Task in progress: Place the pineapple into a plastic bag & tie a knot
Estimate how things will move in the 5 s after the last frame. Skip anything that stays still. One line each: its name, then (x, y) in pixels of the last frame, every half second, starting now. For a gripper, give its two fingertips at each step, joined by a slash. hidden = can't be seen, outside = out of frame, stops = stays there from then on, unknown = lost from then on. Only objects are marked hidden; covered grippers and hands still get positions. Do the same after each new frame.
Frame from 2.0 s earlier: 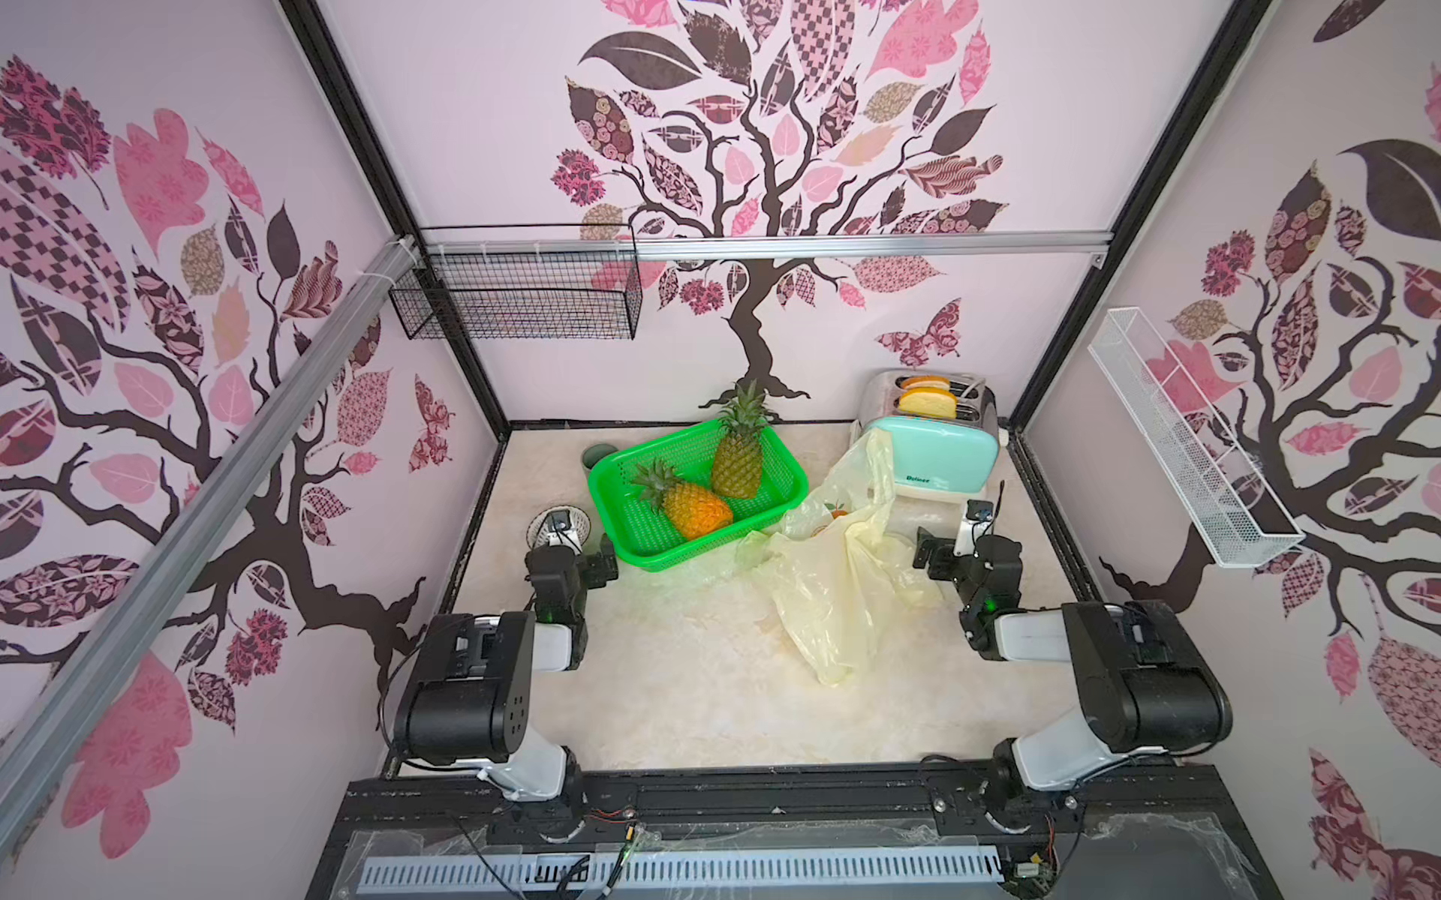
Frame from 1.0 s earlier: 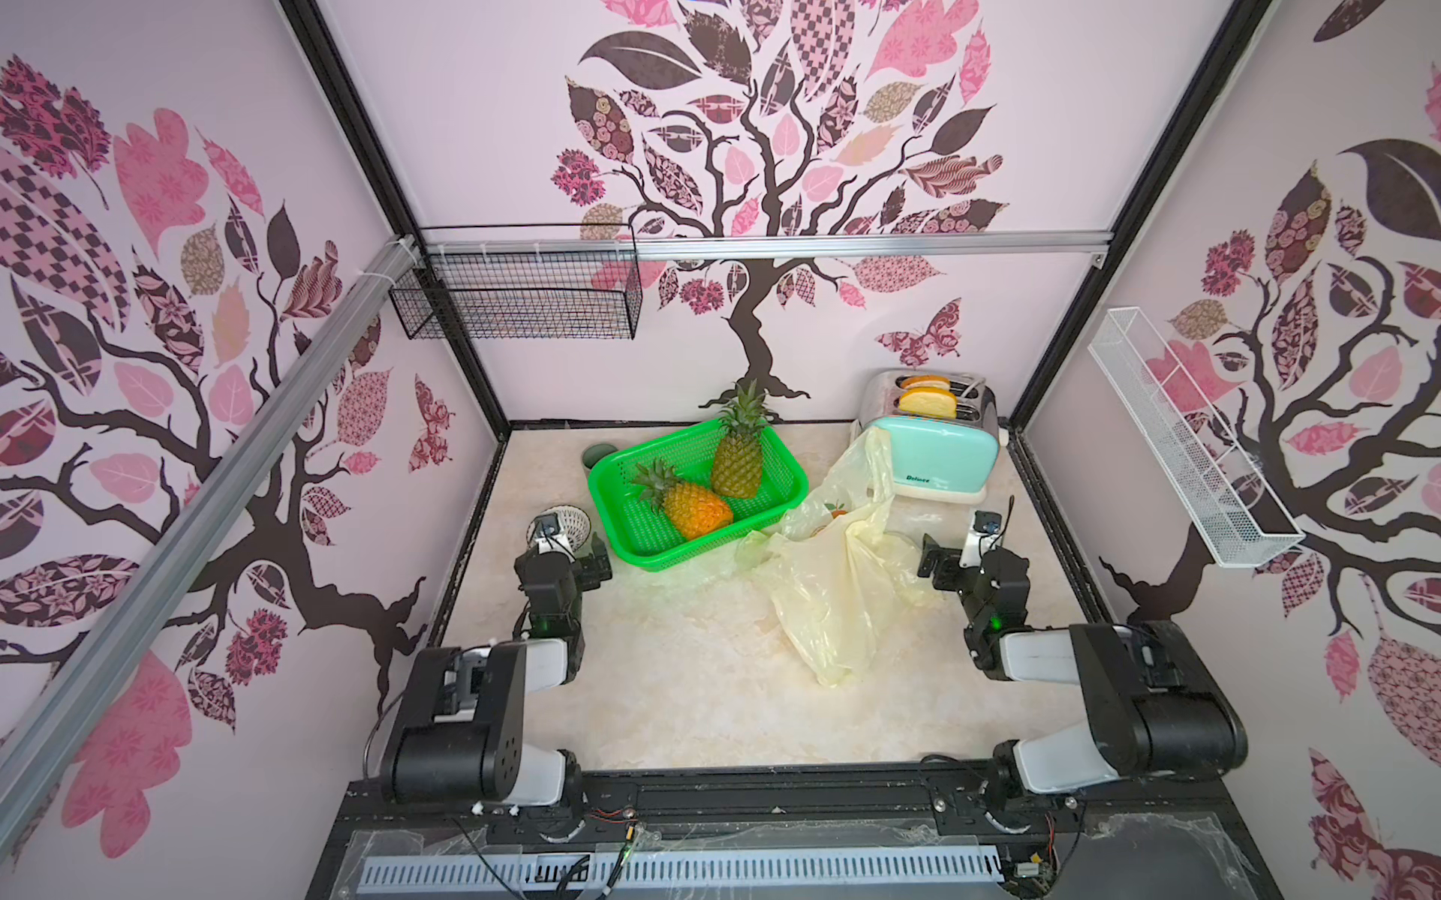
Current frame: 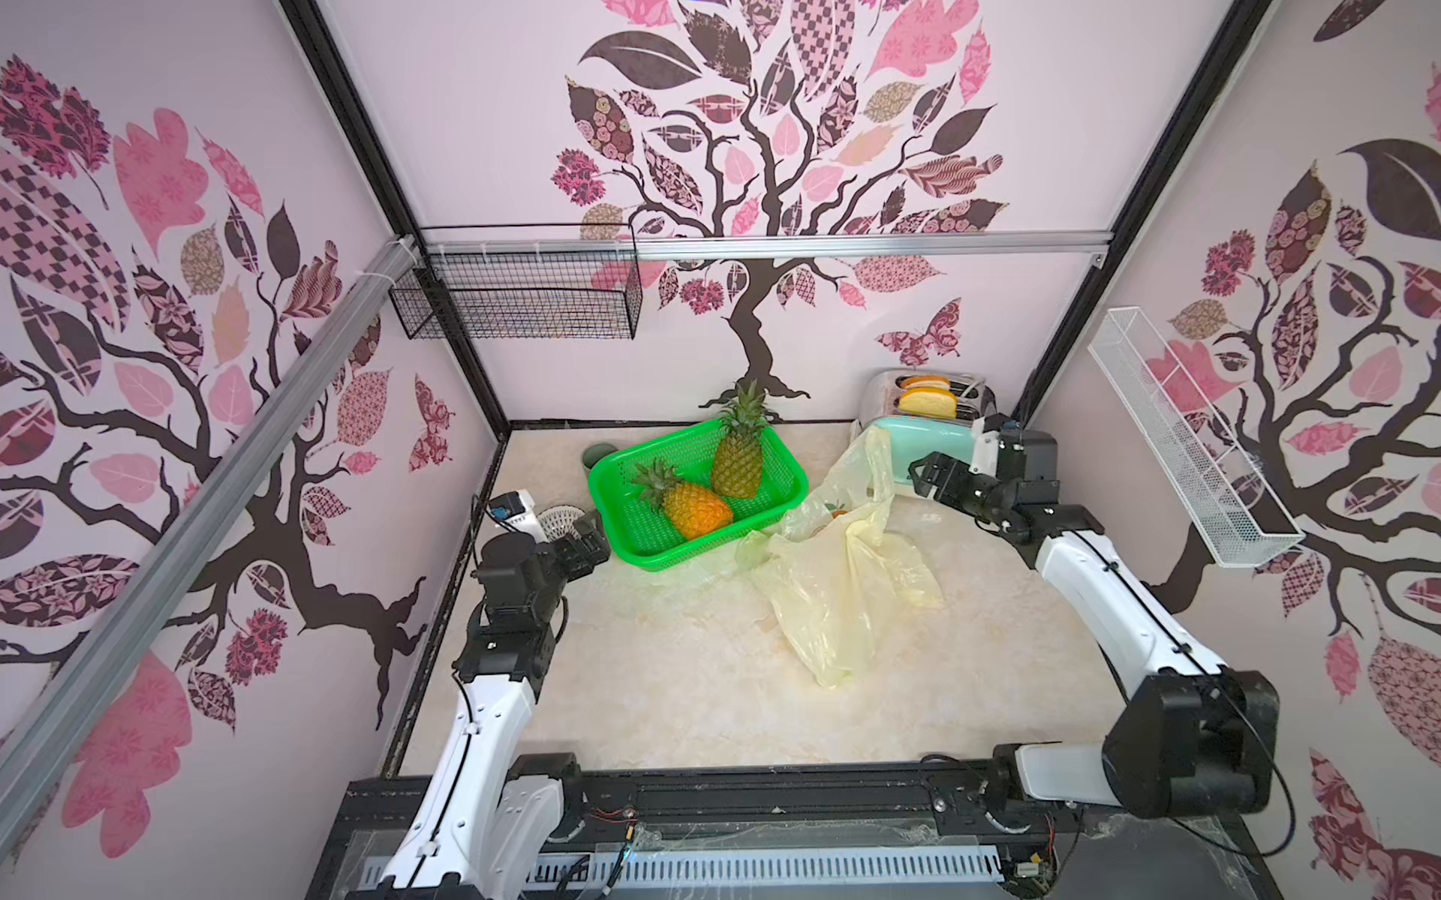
pale yellow plastic bag: (833, 562) (833, 562) (834, 561) (840, 551) (845, 557) (835, 567) (838, 568) (842, 573) (816, 571) (778, 549) (767, 556)
robot's left gripper: (547, 533)/(597, 513) (564, 550)/(609, 527) (583, 558)/(622, 533) (612, 554)/(643, 528) (690, 563)/(720, 537) (715, 555)/(737, 517) (728, 585)/(745, 555) (731, 552)/(731, 552) (719, 514)/(719, 514) (724, 513)/(725, 513) (736, 530)/(737, 530)
robot's right gripper: (909, 467)/(950, 483) (870, 472)/(902, 480) (873, 486)/(882, 488) (887, 455)/(887, 455) (897, 460)/(897, 460) (900, 463)/(900, 463) (901, 468)/(901, 468) (909, 475)/(915, 473) (916, 493)/(960, 497) (889, 488)/(936, 497) (842, 438)/(885, 447)

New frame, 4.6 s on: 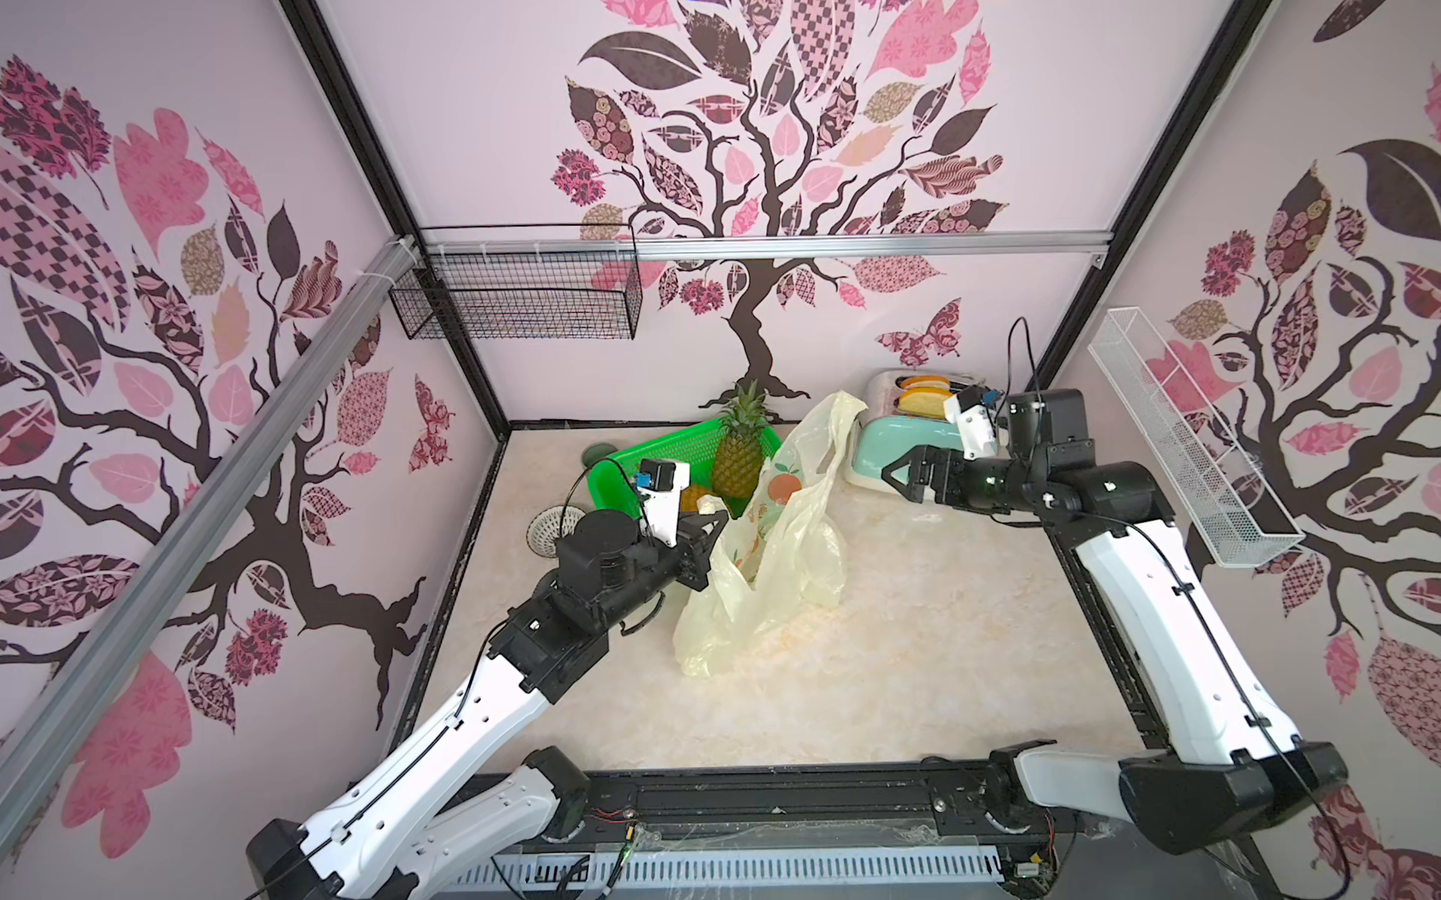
pale yellow plastic bag: (770, 544) (766, 559) (765, 573) (768, 569) (749, 526) (727, 581) (703, 595) (660, 572) (675, 594) (684, 621) (684, 621)
robot's left gripper: (726, 514)/(726, 514) (737, 536)/(737, 537) (740, 550)/(740, 551) (741, 554)/(742, 555) (627, 497)/(627, 497) (641, 533)/(641, 533) (595, 545)/(596, 545) (575, 551)/(575, 551) (591, 567)/(591, 567) (585, 574)/(585, 574) (575, 566)/(575, 566)
robot's right gripper: (881, 473)/(928, 482) (834, 430)/(876, 440) (781, 415)/(823, 418) (769, 424)/(787, 422) (853, 387)/(853, 387) (812, 510)/(812, 510) (777, 503)/(779, 502) (722, 537)/(741, 523) (800, 488)/(836, 468) (771, 472)/(809, 461) (777, 467)/(812, 456)

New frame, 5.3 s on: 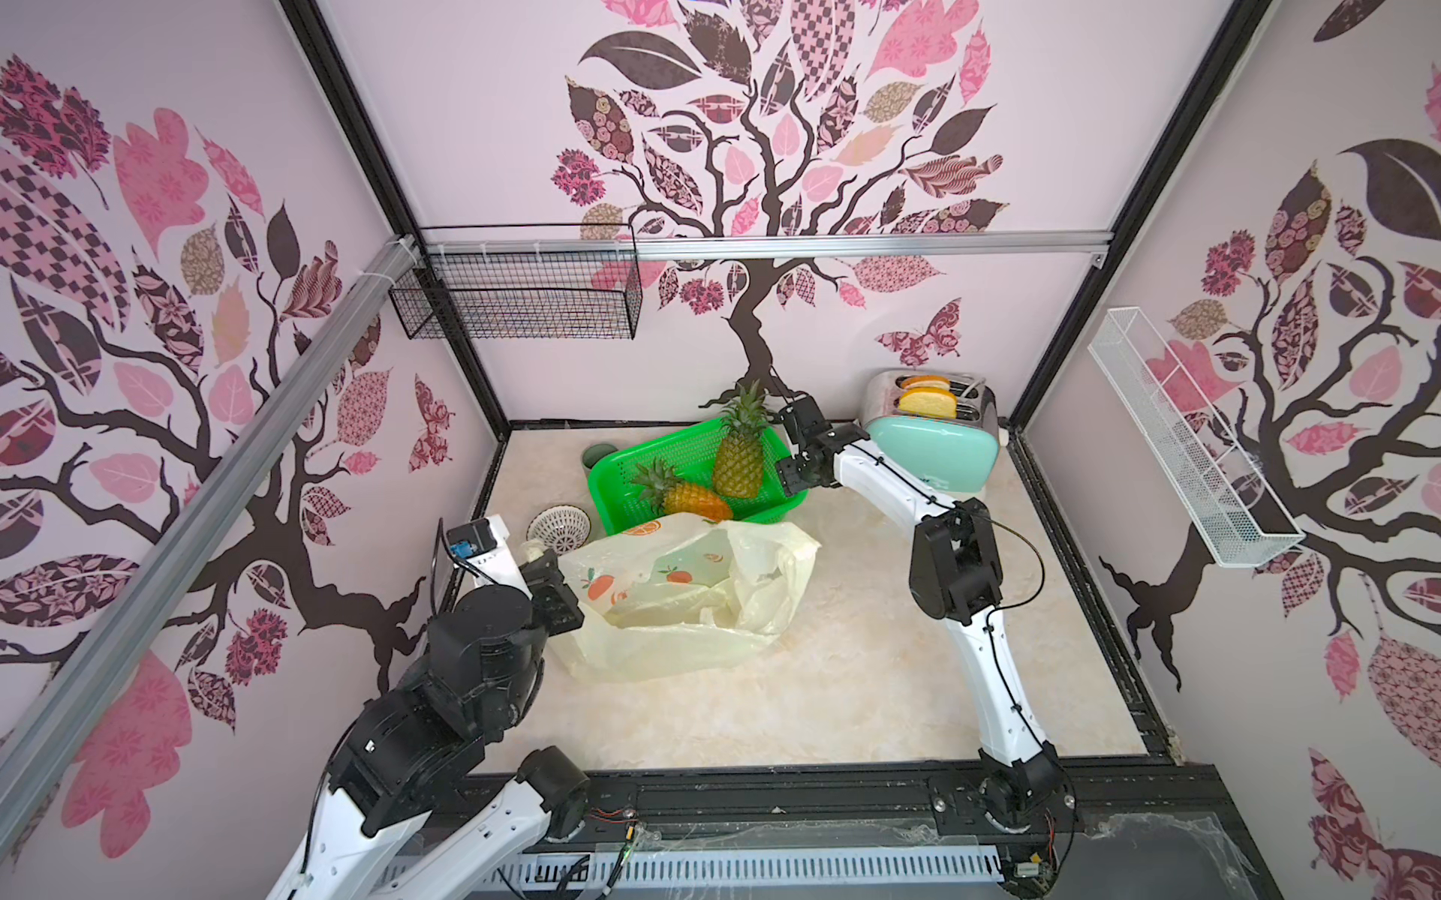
pale yellow plastic bag: (680, 598) (652, 594) (647, 601) (653, 601) (654, 601) (649, 596) (651, 599) (656, 600) (663, 599) stops
green plastic basket: (698, 493) (718, 486) (718, 486) (718, 486) (721, 483) (748, 476) (786, 500) (811, 515) (821, 519) stops
greenish-yellow pineapple: (741, 448) (761, 443) (761, 443) (761, 443) (771, 443) (806, 452) (834, 479) (853, 497) (863, 505) stops
orange pineapple: (684, 502) (707, 497) (707, 497) (707, 497) (707, 489) (728, 472) (766, 493) (790, 508) (800, 516) stops
robot's left gripper: (555, 552)/(555, 552) (502, 549)/(503, 549) (508, 545)/(509, 545) (521, 549)/(521, 549) (519, 549)/(519, 549) (511, 554)/(512, 554) (515, 555)/(515, 554) (531, 555)/(532, 555) (540, 551)/(540, 551) (547, 551)/(548, 551) (551, 549)/(552, 549)
robot's right gripper: (790, 478)/(822, 467) (816, 476)/(853, 462) (796, 498)/(815, 458) (778, 525)/(780, 494) (775, 524)/(776, 508) (774, 528)/(776, 519) (794, 562)/(797, 555) (818, 585)/(830, 570) (859, 506)/(905, 503) (864, 459)/(919, 470) (856, 452)/(906, 463)

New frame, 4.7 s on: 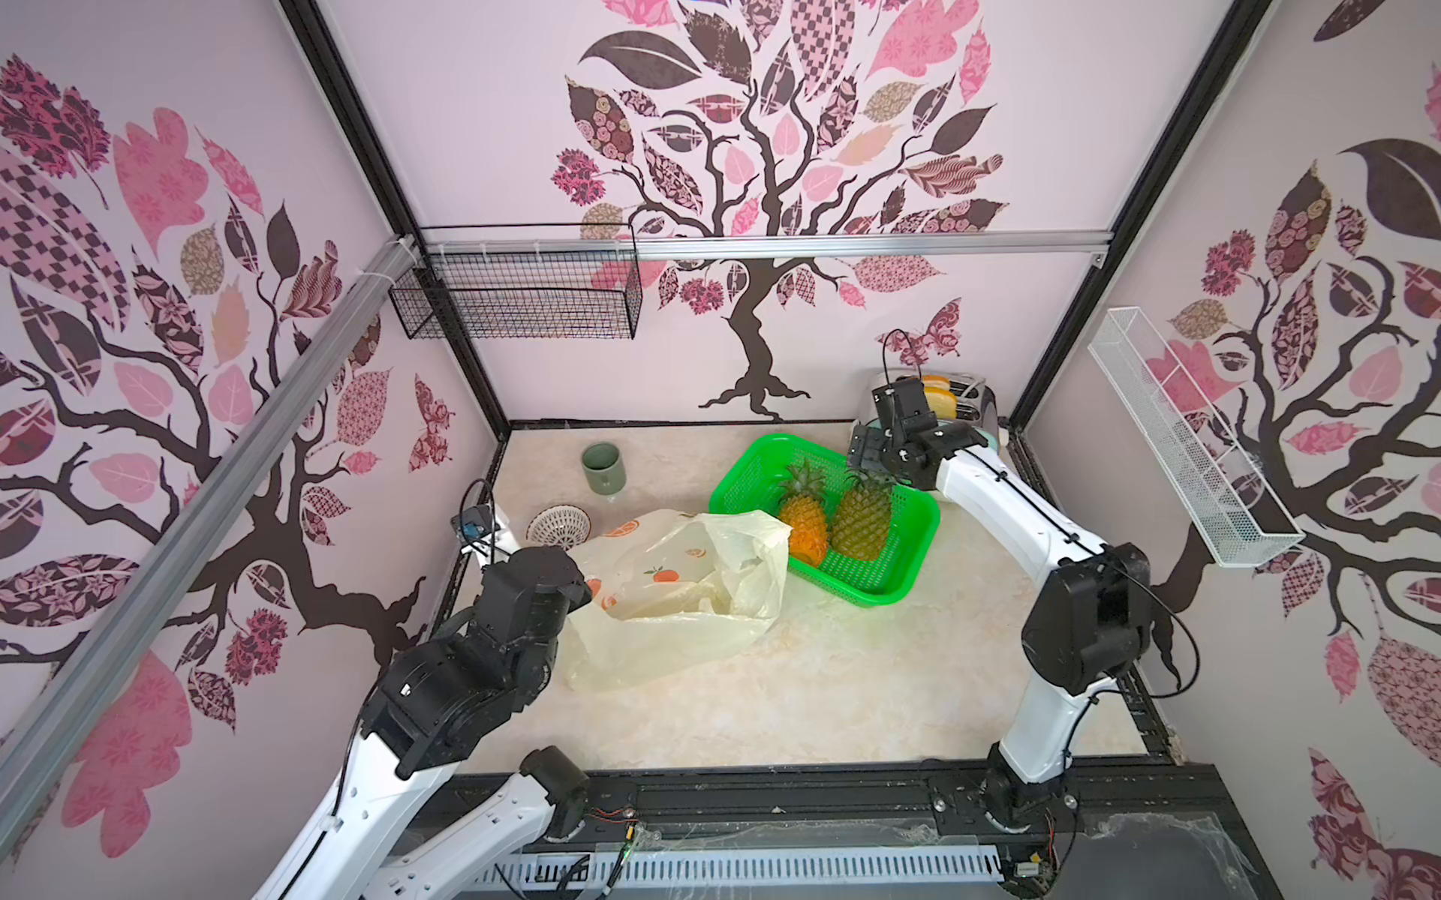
pale yellow plastic bag: (671, 596) (671, 596) (672, 597) (674, 598) (683, 593) (690, 591) (689, 593) (690, 594) (697, 595) stops
greenish-yellow pineapple: (865, 506) (865, 506) (865, 507) (868, 505) (889, 492) (882, 493) (819, 502) (807, 494) (809, 493) (719, 544) (708, 567)
robot's left gripper: (550, 549)/(551, 549) (552, 551)/(553, 550) (553, 551)/(553, 551) (556, 553)/(556, 553) (580, 536)/(581, 536) (591, 532)/(591, 532) (601, 532)/(601, 532) (607, 534)/(608, 534) (612, 535)/(612, 535) (614, 534)/(614, 534) (623, 539)/(623, 538)
robot's right gripper: (860, 448)/(913, 459) (857, 456)/(903, 466) (873, 456)/(890, 461) (882, 455)/(889, 457) (901, 425)/(908, 426) (925, 420)/(932, 418) (793, 458)/(796, 450) (819, 412)/(825, 403) (792, 440)/(795, 429) (696, 502)/(699, 493) (692, 553)/(694, 544)

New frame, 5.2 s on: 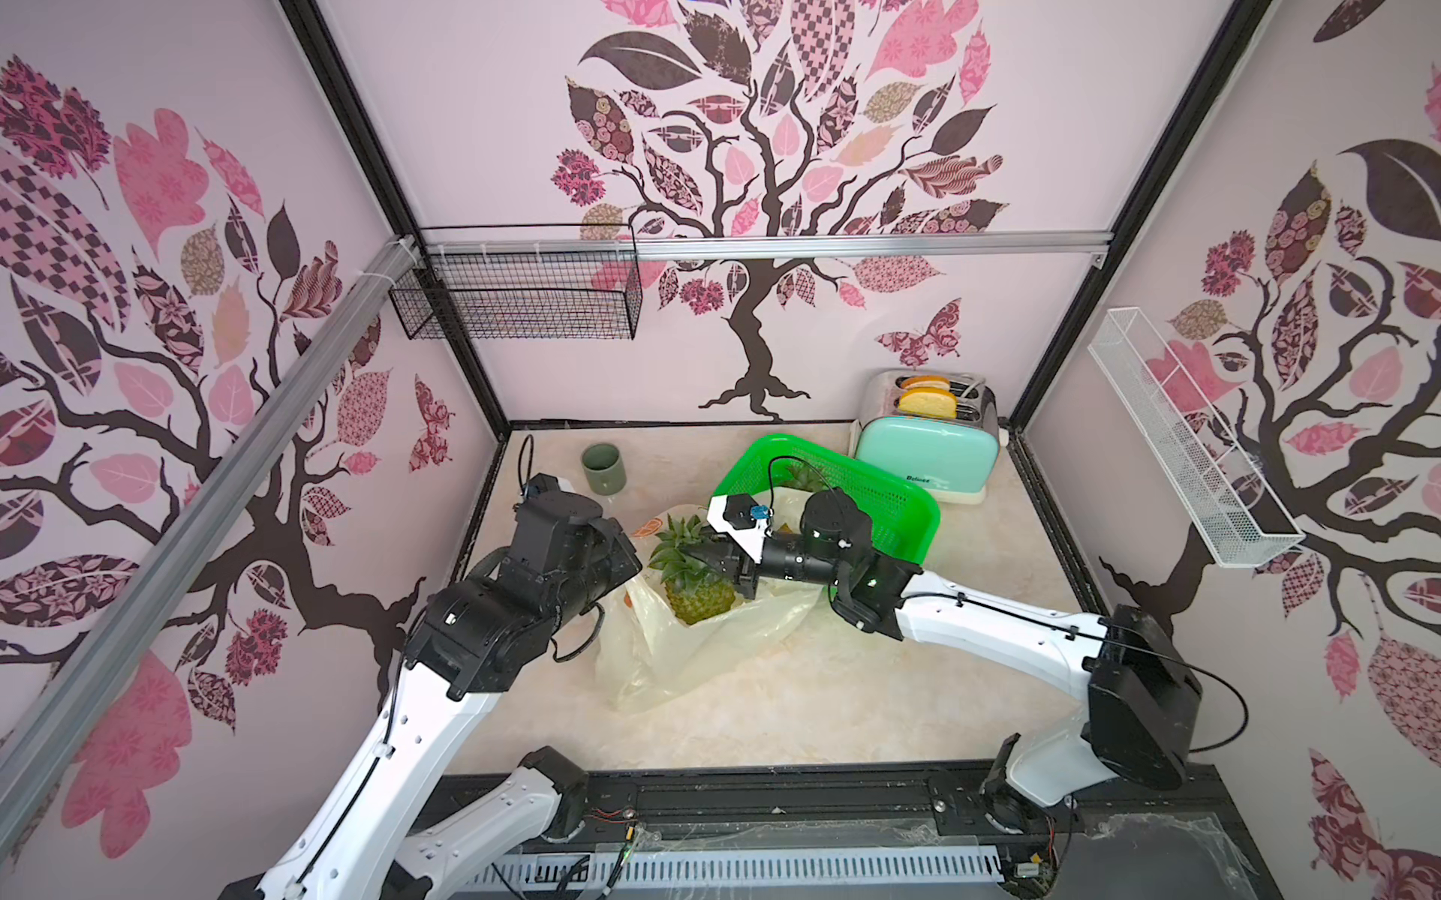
robot's right gripper: (681, 544)/(684, 536) (698, 550)/(701, 543) (702, 561)/(713, 544) (709, 562)/(735, 502) (820, 444)/(864, 444) (799, 454)/(848, 469) (790, 468)/(837, 480) (781, 476)/(827, 486) (790, 476)/(816, 482) (806, 460)/(813, 461) (815, 434)/(821, 436)

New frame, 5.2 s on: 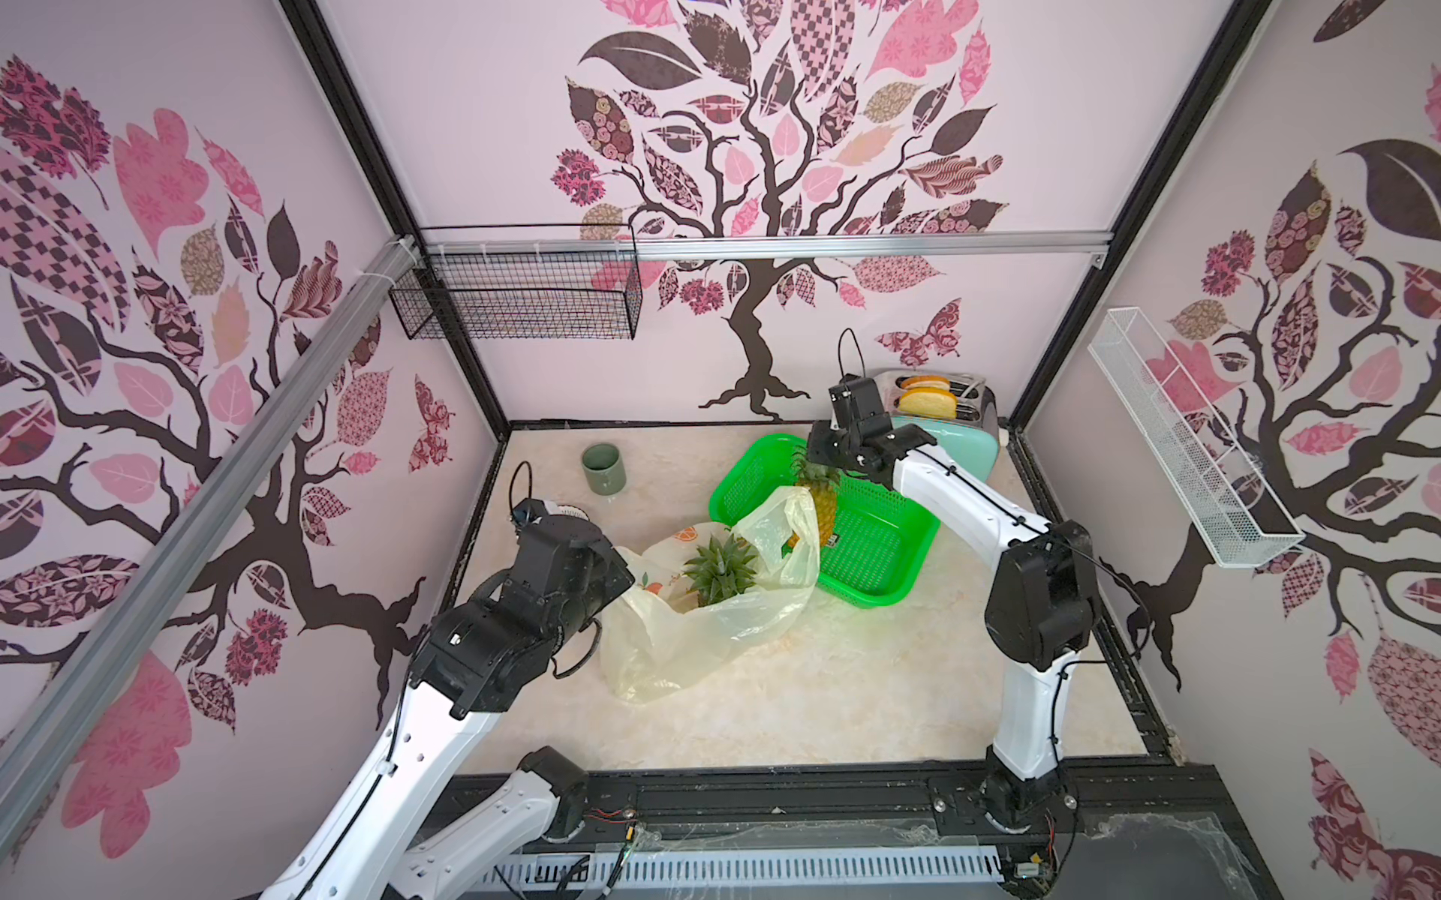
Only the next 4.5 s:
orange pineapple: (811, 504) (806, 480) (801, 457) (754, 485) (694, 549) (681, 589) (676, 599) (672, 608) stops
robot's right gripper: (816, 440)/(822, 442) (840, 400)/(847, 401) (862, 355)/(869, 354) (746, 416)/(752, 413) (673, 501)/(679, 498) (660, 563)/(665, 558) (653, 587)/(658, 582) (643, 603)/(657, 584) (655, 564)/(688, 519) (783, 497)/(824, 474)

